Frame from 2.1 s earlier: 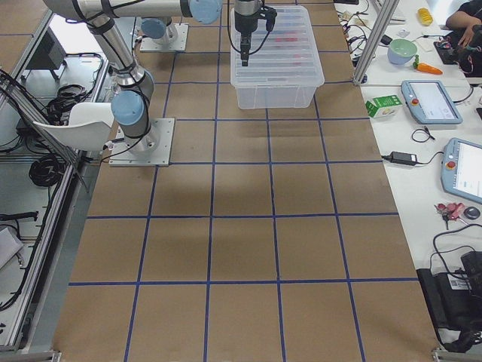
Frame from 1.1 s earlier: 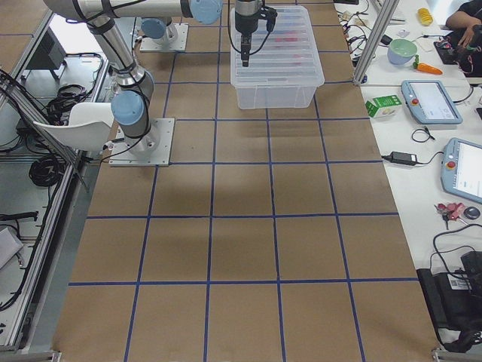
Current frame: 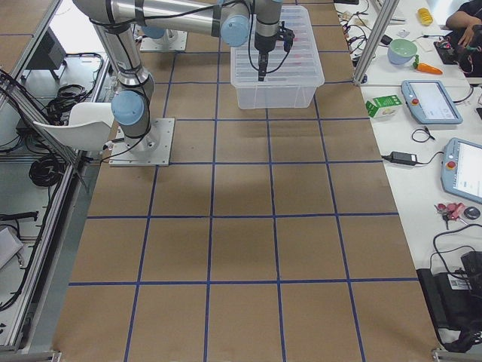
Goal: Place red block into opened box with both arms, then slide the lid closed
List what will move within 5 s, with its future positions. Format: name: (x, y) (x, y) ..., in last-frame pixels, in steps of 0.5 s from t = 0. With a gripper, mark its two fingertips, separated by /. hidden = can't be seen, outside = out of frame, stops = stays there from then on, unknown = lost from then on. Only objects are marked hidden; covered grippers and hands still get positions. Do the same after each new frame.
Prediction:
clear plastic box lid: (274, 45) (274, 45) (274, 45) (274, 45) (274, 45) (275, 48) (275, 50) (276, 55) (276, 61) (276, 65) (277, 68)
robot's right gripper: (262, 65)/(261, 80) (272, 71)/(271, 87) (273, 77)/(272, 92) (274, 81)/(273, 96) (275, 83)/(274, 98) (277, 88)/(275, 104) (278, 91)/(276, 106) (278, 95)/(276, 110) (279, 103)/(278, 118) (279, 110)/(279, 126) (280, 112)/(279, 128)

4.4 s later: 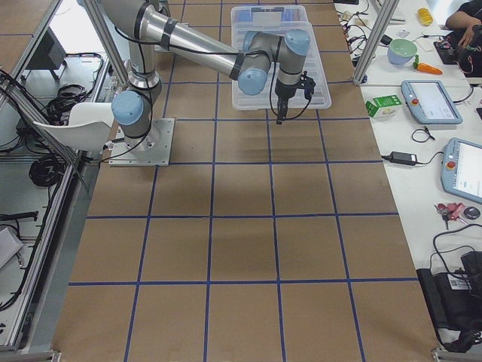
clear plastic box lid: (276, 65) (277, 67) (277, 70) (277, 72) stops
robot's left gripper: outside outside outside outside outside outside outside outside outside outside outside/(262, 1)
robot's right gripper: (279, 109)/(279, 124) (280, 111)/(279, 127) (279, 113)/(279, 128) (279, 115)/(280, 131) (279, 117)/(280, 133) (280, 117)/(280, 133) (280, 99)/(281, 116) (271, 78)/(271, 95) (269, 76)/(269, 93) stops

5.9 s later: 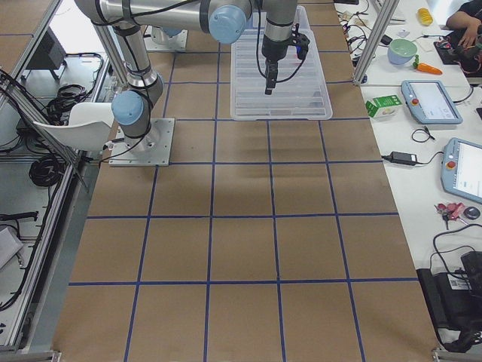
robot's left gripper: (263, 9)/(260, 16) (263, 13)/(261, 15) outside/(265, 2) outside outside (261, 13)/(260, 16) (256, 26)/(256, 29) (254, 34)/(254, 37) (252, 38)/(252, 42) (252, 40)/(251, 43) (256, 29)/(256, 38)
robot's right gripper: (268, 77)/(268, 94) (268, 77)/(268, 94) (268, 77)/(268, 94) (268, 79)/(268, 95) (268, 80)/(268, 96) (267, 83)/(267, 100) (266, 84)/(266, 101) (266, 84)/(266, 101) (266, 85)/(265, 102) (267, 87)/(267, 104) (276, 97)/(277, 114)

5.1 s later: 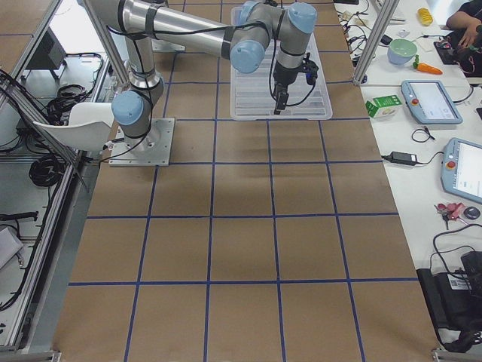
clear plastic box lid: (277, 75) (277, 75) (277, 75) (277, 74) (278, 73) (278, 71) (277, 66) (277, 60) (276, 53) (275, 50) (274, 47)
robot's left gripper: (256, 27)/(256, 36) (256, 5)/(256, 14) outside outside outside stops
robot's right gripper: (277, 99)/(278, 116) (279, 109)/(281, 127) (279, 118)/(281, 135) (277, 122)/(278, 140) (276, 123)/(277, 140) (276, 119)/(278, 136) (277, 111)/(279, 128) (276, 105)/(279, 122) (276, 97)/(278, 113) (274, 92)/(277, 108) (273, 90)/(277, 105)

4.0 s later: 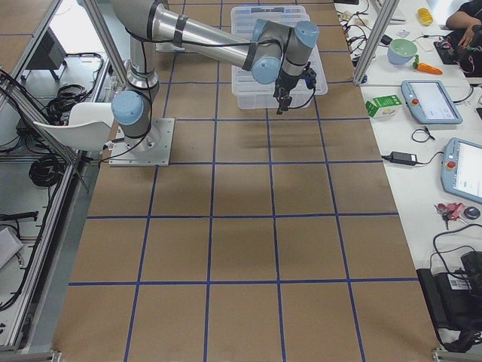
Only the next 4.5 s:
robot's right gripper: (276, 98)/(278, 114) (274, 92)/(277, 108) (273, 90)/(277, 105) (273, 89)/(277, 104) (278, 82)/(282, 97) (266, 57)/(268, 71) (259, 46)/(260, 60) (259, 45)/(259, 61) (258, 44)/(257, 60) (257, 48)/(254, 62)

